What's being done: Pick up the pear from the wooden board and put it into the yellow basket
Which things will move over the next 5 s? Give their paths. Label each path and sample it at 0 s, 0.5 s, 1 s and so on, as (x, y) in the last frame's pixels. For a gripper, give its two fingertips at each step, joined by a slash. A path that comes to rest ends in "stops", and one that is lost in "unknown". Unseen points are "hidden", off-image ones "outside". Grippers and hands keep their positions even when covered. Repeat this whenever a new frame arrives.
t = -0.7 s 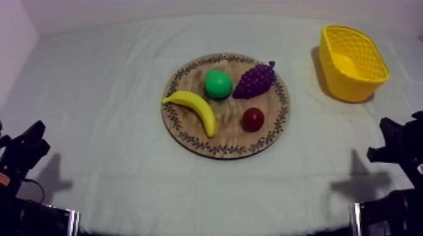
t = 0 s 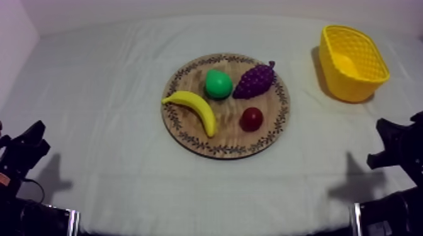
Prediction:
green pear: (218, 84) (218, 84) (218, 84) (218, 84) (218, 84) (218, 84) (220, 84) (223, 84) (217, 81) (228, 50) (283, 9)
purple grape bunch: (255, 81) (255, 81) (255, 81) (255, 81) (255, 81) (255, 81) (256, 82) (257, 82) (262, 89) (265, 91) (265, 92)
red cherry: (251, 119) (252, 119) (252, 119) (252, 119) (252, 119) (252, 119) (252, 119) (252, 119) (247, 121) (243, 111) (235, 114)
robot's right gripper: (381, 122)/(381, 122) (379, 100)/(380, 100) (353, 29)/(354, 29) (272, 13)/(272, 13) (217, 28)/(233, 25) (205, 46)/(243, 37) (204, 79)/(240, 66) (210, 87)/(237, 76) (203, 82)/(227, 72) (208, 55)/(237, 46) (264, 1)/(293, 0)

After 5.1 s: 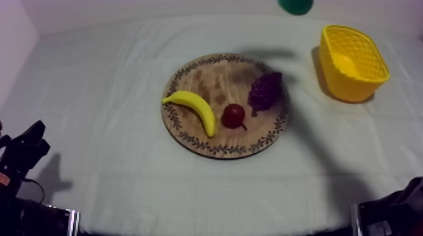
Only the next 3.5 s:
green pear: (295, 0) (352, 7) (360, 37) (356, 54) (354, 69) stops
red cherry: (233, 115) (229, 123) (230, 115) (229, 121) (227, 125) stops
robot's right gripper: outside (336, 3)/(361, 7) (343, 34)/(366, 38) (334, 49)/(364, 52) (345, 23)/(374, 29) (344, 1)/(367, 7) (370, 22)/(378, 24) (388, 86)/(389, 86)

